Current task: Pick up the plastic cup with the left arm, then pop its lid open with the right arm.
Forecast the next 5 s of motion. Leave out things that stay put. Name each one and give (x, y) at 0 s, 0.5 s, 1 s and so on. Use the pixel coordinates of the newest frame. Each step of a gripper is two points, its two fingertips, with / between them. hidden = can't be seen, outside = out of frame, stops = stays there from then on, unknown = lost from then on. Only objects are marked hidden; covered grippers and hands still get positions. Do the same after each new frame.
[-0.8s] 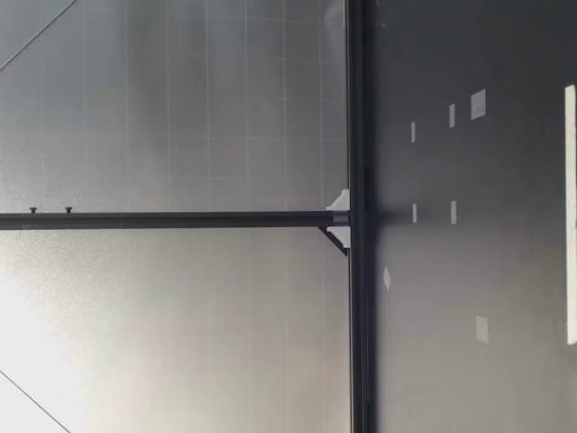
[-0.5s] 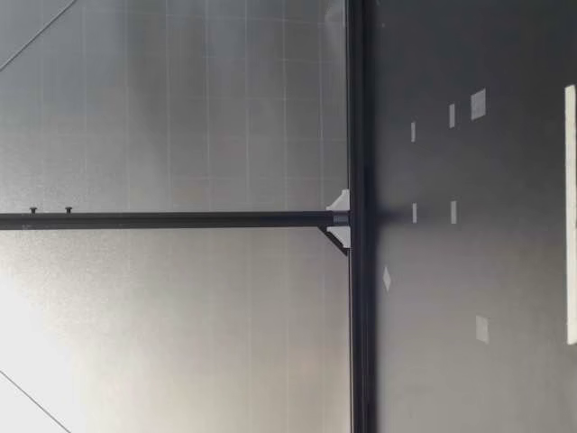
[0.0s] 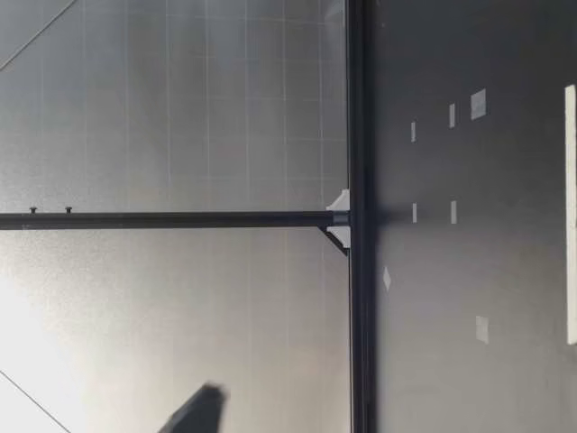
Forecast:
right gripper: (216, 388)/(207, 388) (377, 264)/(366, 262) (519, 217)/(471, 213) (573, 171)/(537, 166) (575, 119)/(575, 114) (575, 63)/(575, 64) (575, 50)/(575, 52) (575, 52)/(575, 55) (457, 79)/(450, 87) (222, 142)/(213, 155) (211, 138)/(204, 153)
left gripper: outside outside outside outside outside outside outside outside outside (226, 6)/(135, 0) (229, 78)/(124, 57)

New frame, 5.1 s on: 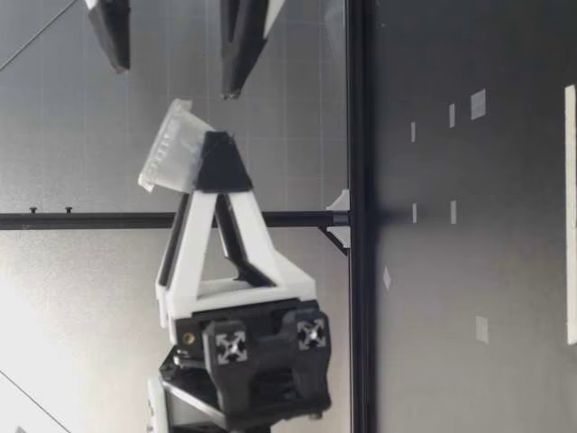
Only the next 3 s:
translucent plastic cup: (183, 152) (201, 157) (209, 160) stops
clear plastic lid: (164, 145) (160, 165) hidden hidden hidden hidden hidden
right gripper: (219, 133)/(212, 148) (239, 124)/(230, 142) (250, 128)/(241, 144) stops
left gripper: (230, 97)/(122, 71) (32, 115)/(0, 32) (21, 11)/(5, 0) (112, 17)/(26, 0) (133, 11)/(41, 0) stops

